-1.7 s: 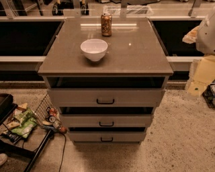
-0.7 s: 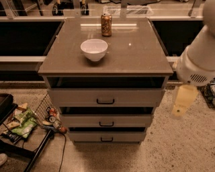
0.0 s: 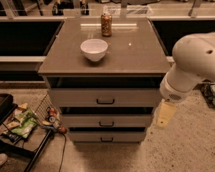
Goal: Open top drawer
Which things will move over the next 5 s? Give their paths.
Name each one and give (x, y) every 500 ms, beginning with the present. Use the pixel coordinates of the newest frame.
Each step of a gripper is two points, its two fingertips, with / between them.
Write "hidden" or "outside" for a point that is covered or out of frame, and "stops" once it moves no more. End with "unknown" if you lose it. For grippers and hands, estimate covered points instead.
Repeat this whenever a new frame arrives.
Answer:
grey drawer with black handle: (106, 93) (106, 93) (106, 93) (106, 93) (106, 93) (106, 93) (106, 95) (106, 97) (106, 99) stops
robot gripper with yellow fingers: (160, 128)/(158, 120) (155, 129)/(153, 121) (148, 127)/(147, 119) (143, 123)/(142, 116) (141, 120)/(140, 113) (138, 117)/(138, 110) (139, 109)/(138, 106) (141, 108)/(140, 105) (142, 120)/(141, 111) (141, 123)/(141, 114) (141, 124)/(140, 116)

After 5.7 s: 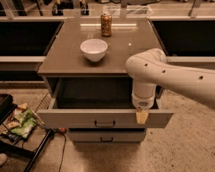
grey drawer with black handle: (105, 104) (105, 110) (105, 113) stops
robot gripper with yellow fingers: (141, 123)/(140, 120) (144, 123)/(143, 121) (144, 123)/(143, 121) (146, 124)/(145, 118) (147, 125)/(146, 115) (148, 125)/(146, 113) (152, 137)/(150, 124) (153, 144)/(152, 132) (154, 151)/(153, 139) (150, 156)/(148, 144) (146, 160)/(145, 150)

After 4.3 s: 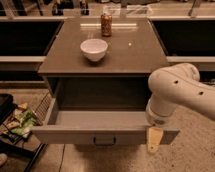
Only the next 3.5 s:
grey drawer with black handle: (105, 113) (105, 113) (105, 118) (105, 123) stops
robot gripper with yellow fingers: (151, 155)/(149, 142) (147, 159)/(146, 148) (148, 158)/(147, 152) (151, 159)/(150, 155) (152, 167)/(151, 157) (152, 170)/(150, 157) (156, 153)/(154, 140) (161, 137)/(158, 124)

